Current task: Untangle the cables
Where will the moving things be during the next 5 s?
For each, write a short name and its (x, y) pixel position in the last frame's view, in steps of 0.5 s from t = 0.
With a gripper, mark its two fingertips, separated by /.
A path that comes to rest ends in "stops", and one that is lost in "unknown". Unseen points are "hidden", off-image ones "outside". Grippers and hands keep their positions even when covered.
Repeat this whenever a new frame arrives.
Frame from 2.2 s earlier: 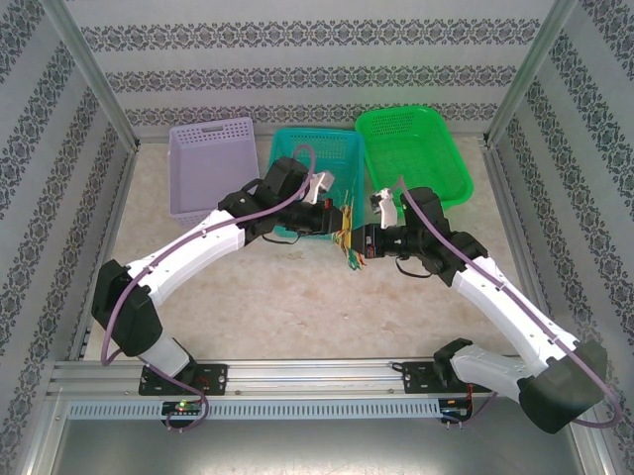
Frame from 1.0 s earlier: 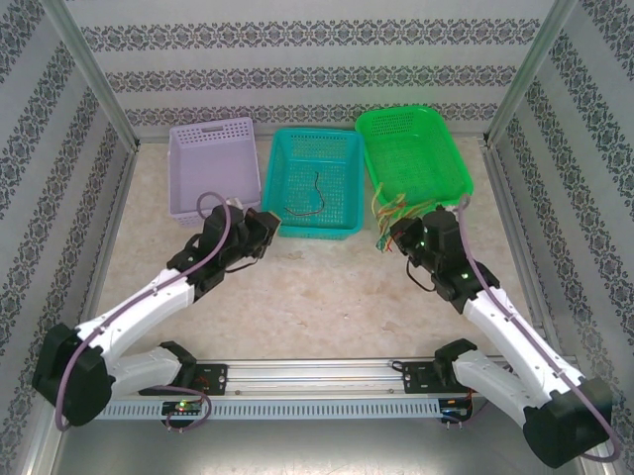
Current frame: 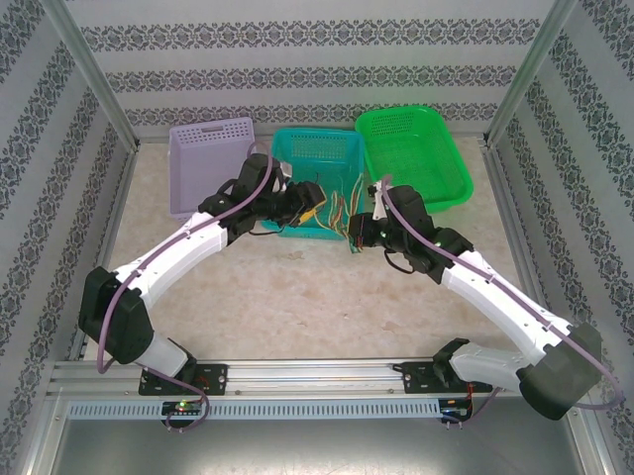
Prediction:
multicoloured cable bundle: (348, 219) (338, 220) (334, 224) (338, 225) (344, 224) (361, 240) (381, 260) (400, 280) stops
yellow cable: (339, 218) (325, 218) (318, 221) (316, 221) (315, 219) (309, 212) (302, 203) (295, 195) (298, 196) (302, 197) (316, 200)
green cable: (351, 222) (341, 224) (337, 229) (341, 230) (347, 228) (363, 243) (381, 262) (399, 281) stops
robot's left gripper: (315, 210)/(325, 199) (306, 196)/(314, 192) (311, 208)/(316, 205) (311, 207)/(311, 207) (289, 208)/(289, 208) (243, 194)/(243, 194) (242, 168)/(242, 168) (260, 174)/(260, 174) (268, 174)/(268, 174) (266, 180)/(266, 180) (280, 205)/(280, 205)
robot's right gripper: (350, 224)/(351, 224) (343, 218)/(344, 218) (334, 229)/(335, 229) (339, 225)/(340, 225) (353, 221)/(353, 222) (378, 229)/(378, 230) (406, 245)/(407, 245) (389, 254)/(406, 263) (326, 198)/(344, 209) (329, 199)/(330, 200) (366, 168)/(367, 169)

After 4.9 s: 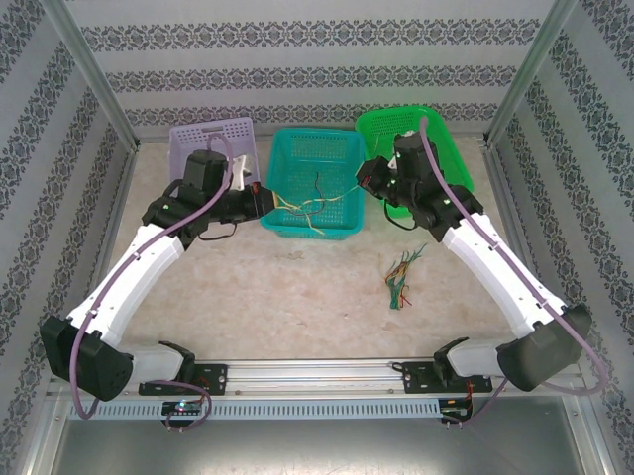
yellow cable: (315, 202) (321, 191) (325, 181) (328, 176) (330, 170) (334, 167) (343, 173) (353, 179) (356, 194) (302, 179) (226, 152)
robot's left gripper: (275, 201)/(275, 201) (289, 198)/(289, 198) (307, 154)/(307, 153) (307, 138)/(307, 138) (307, 146)/(307, 146) (317, 153)/(317, 153) (324, 172)/(325, 172) (339, 186)/(339, 186) (352, 183)/(353, 183) (291, 166)/(291, 165) (203, 120)/(203, 120)
robot's right gripper: (362, 172)/(363, 172) (366, 184)/(366, 184) (344, 217)/(345, 218) (379, 203)/(391, 214) (362, 166)/(366, 187) (343, 149)/(338, 170) (363, 146)/(360, 158) (377, 134)/(377, 135) (352, 114)/(353, 114) (387, 105)/(399, 122) (384, 147)/(399, 162)

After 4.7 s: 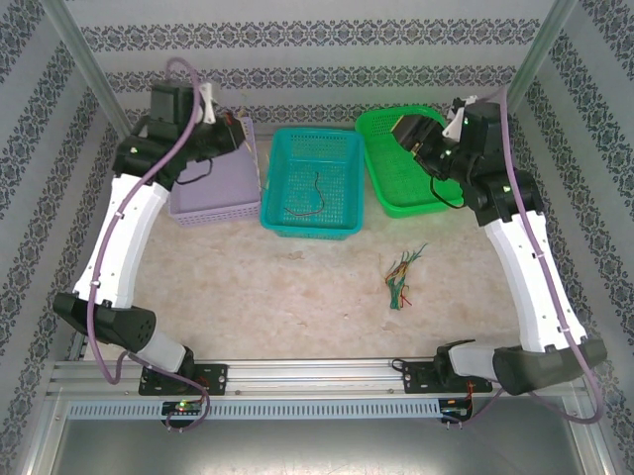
multicoloured cable bundle: (400, 280) (400, 280) (400, 280) (400, 280) (400, 280) (399, 277) (396, 263) (392, 249) (379, 239) (359, 238) (354, 233)
yellow cable: (252, 148) (216, 159) (210, 186) (206, 191) (208, 196) (208, 207) (206, 205) stops
green cable: (399, 281) (399, 281) (399, 281) (399, 281) (399, 281) (399, 279) (395, 266) (391, 254) (380, 245) (360, 242) (357, 238)
purple basket: (215, 170) (215, 170) (215, 170) (215, 170) (215, 174) (215, 190) (214, 193) (213, 196) stops
robot's left gripper: (241, 132)/(242, 132) (201, 135)/(201, 135) (196, 161)/(211, 154) (195, 167)/(207, 163) (215, 204)/(221, 203) (213, 236)/(219, 234) (209, 218)/(226, 215) (269, 220)/(286, 215) (336, 232)/(352, 227) (344, 233)/(358, 231) (343, 221)/(344, 221)
robot's right gripper: (397, 128)/(411, 144) (376, 151)/(392, 165) (364, 160)/(380, 174) (356, 166)/(373, 178) (361, 184)/(379, 197) (412, 244)/(429, 257) (397, 281)/(409, 288) (396, 279)/(397, 279) (371, 237)/(373, 238) (356, 237)/(357, 238) (359, 227)/(360, 228)

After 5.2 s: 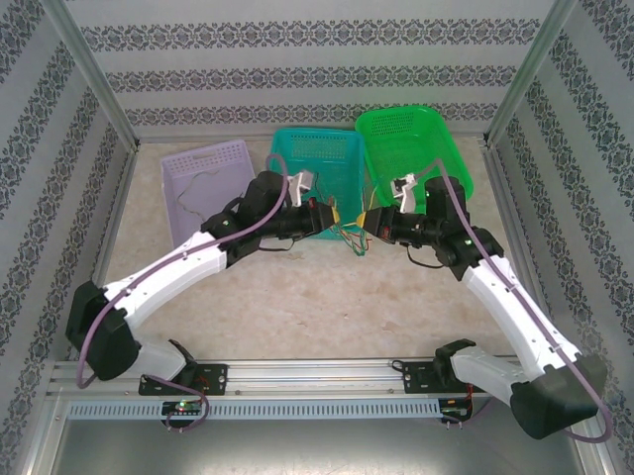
multicoloured cable bundle: (353, 230) (339, 234) (322, 243) (309, 252) (299, 259) (290, 269) (285, 287) (276, 292) (267, 293) (261, 290) (290, 284)
green cable: (357, 235) (359, 237) (344, 256) (336, 271) (330, 285) (326, 296) (326, 296) (326, 296) (326, 296) (326, 296) (388, 263)
robot's left gripper: (334, 217)/(334, 217) (297, 233)/(297, 232) (297, 237)/(297, 236) (297, 251)/(297, 250) (287, 246)/(288, 246) (250, 269)/(251, 269) (244, 285)/(245, 285) (242, 290)/(243, 290) (225, 284)/(226, 284) (219, 282)/(220, 282) (249, 275)/(250, 275)
robot's right gripper: (361, 221)/(362, 222) (383, 220)/(383, 221) (381, 229)/(382, 230) (391, 246)/(402, 257) (367, 264)/(379, 269) (350, 266)/(364, 270) (345, 254)/(359, 258) (349, 253)/(361, 257) (319, 267)/(335, 265) (313, 302)/(323, 297) (360, 256)/(360, 255)

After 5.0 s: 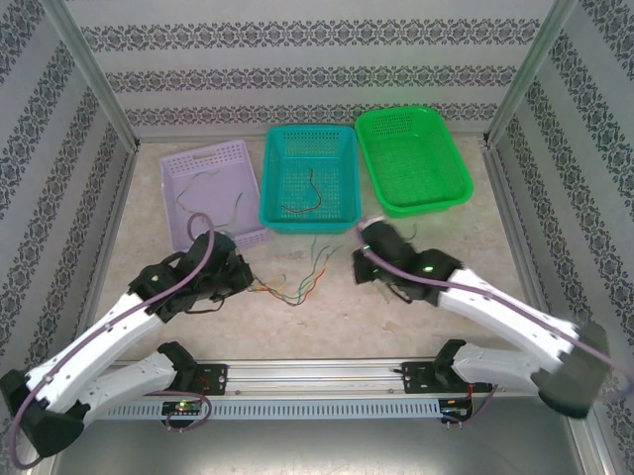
multicoloured cable bundle: (290, 284) (332, 278) (328, 276) stops
green cable: (388, 263) (404, 217) (370, 226) (340, 234) (329, 232) (317, 208) (313, 187) (332, 180) (346, 189) (351, 200) (353, 210)
robot's left gripper: (248, 275)/(249, 275) (293, 268)/(294, 268) (291, 269)/(308, 258) (287, 211)/(301, 195) (313, 220)/(326, 209) (310, 198)/(310, 198) (305, 177)/(305, 177) (310, 155)/(310, 155) (333, 162)/(333, 162) (341, 170)/(341, 170) (346, 172)/(346, 172)
robot's right gripper: (358, 257)/(359, 257) (394, 204)/(394, 204) (363, 220)/(364, 219) (338, 238)/(339, 238) (330, 244)/(330, 243) (326, 248)/(326, 247) (308, 244)/(310, 242) (345, 173)/(362, 165) (326, 139)/(343, 137) (345, 135)/(346, 135) (353, 137)/(356, 138)

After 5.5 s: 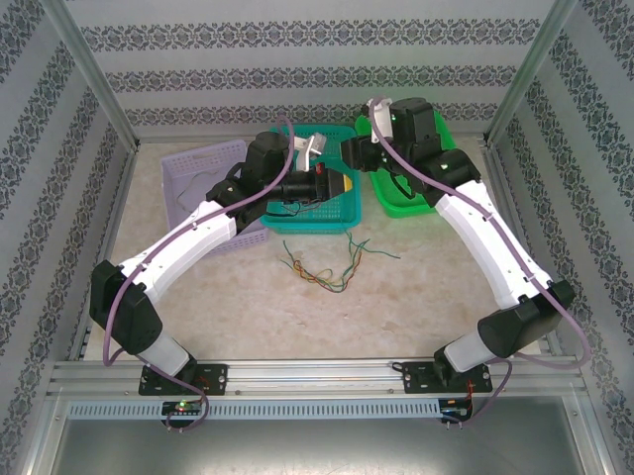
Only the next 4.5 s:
green cable: (356, 220) (358, 215) (359, 212) (360, 206) (375, 200) (386, 193) (388, 182) (389, 174) stops
robot's left gripper: (350, 185)/(350, 185) (350, 185)/(350, 184) (352, 187)/(352, 187) (351, 171)/(351, 171) (343, 173)/(352, 167) (295, 168)/(313, 153) (276, 218)/(293, 203) (264, 276)/(278, 258) (291, 282)/(305, 265) (299, 276)/(302, 273)
robot's right gripper: (346, 147)/(364, 142) (364, 141)/(365, 141) (381, 120)/(393, 129) (336, 201)/(351, 192) (344, 198)/(345, 198) (391, 157)/(392, 156) (393, 144)/(408, 142) (376, 185)/(392, 187) (357, 269)/(371, 276) (356, 271)/(362, 275)

